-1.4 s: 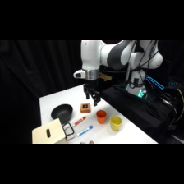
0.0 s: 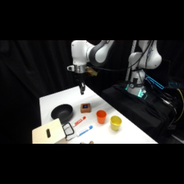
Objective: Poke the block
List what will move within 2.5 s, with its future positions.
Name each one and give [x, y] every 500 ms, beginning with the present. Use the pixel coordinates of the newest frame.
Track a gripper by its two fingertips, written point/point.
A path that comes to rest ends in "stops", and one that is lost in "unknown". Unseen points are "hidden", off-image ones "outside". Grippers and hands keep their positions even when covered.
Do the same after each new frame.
robot gripper: [82, 94]/[83, 94] [83, 98]/[83, 99] [84, 103]/[84, 104] [85, 107]/[85, 108] [85, 104]/[85, 105] [85, 101]/[85, 101]

